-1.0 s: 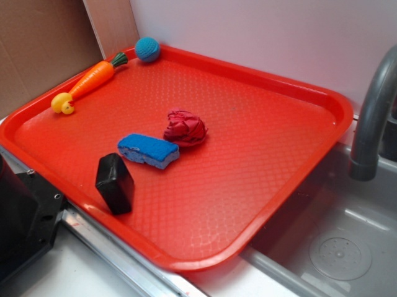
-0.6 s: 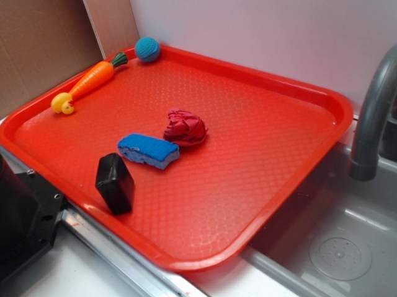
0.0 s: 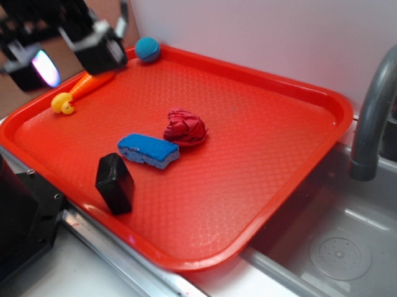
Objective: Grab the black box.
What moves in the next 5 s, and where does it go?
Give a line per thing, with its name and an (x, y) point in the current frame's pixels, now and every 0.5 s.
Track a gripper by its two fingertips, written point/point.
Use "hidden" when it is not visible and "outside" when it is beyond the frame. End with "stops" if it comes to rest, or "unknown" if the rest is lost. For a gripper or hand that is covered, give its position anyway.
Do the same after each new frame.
black box: (115, 184) (115, 184) (115, 184) (113, 185) (111, 185) (97, 168) (76, 139) (89, 159) (93, 169) stops
robot's right gripper: (61, 89)/(113, 76) (96, 145)/(147, 136) (94, 183)/(145, 180) (99, 191)/(144, 190) (110, 196)/(143, 192) (108, 195)/(137, 194) (91, 146)/(114, 150) (92, 141)/(127, 148) (92, 154)/(126, 167) (90, 176)/(125, 190) (89, 171)/(119, 184)

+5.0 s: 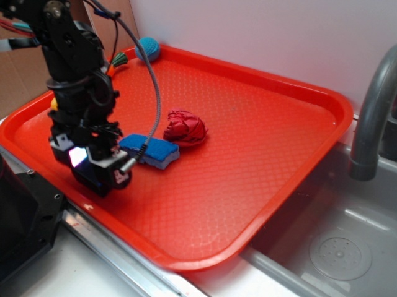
black box: (95, 171) (95, 170) (95, 170) (96, 170) (96, 170) (101, 161) (105, 152) stops
robot's right gripper: (89, 171)/(119, 184) (56, 77)/(69, 81) (77, 89)/(83, 100) (102, 142)/(88, 172) (101, 158)/(79, 194) (106, 158)/(83, 192) (104, 149)/(92, 178) (78, 149)/(79, 161) (85, 123)/(84, 141) (102, 125)/(104, 158) (110, 150)/(116, 180)

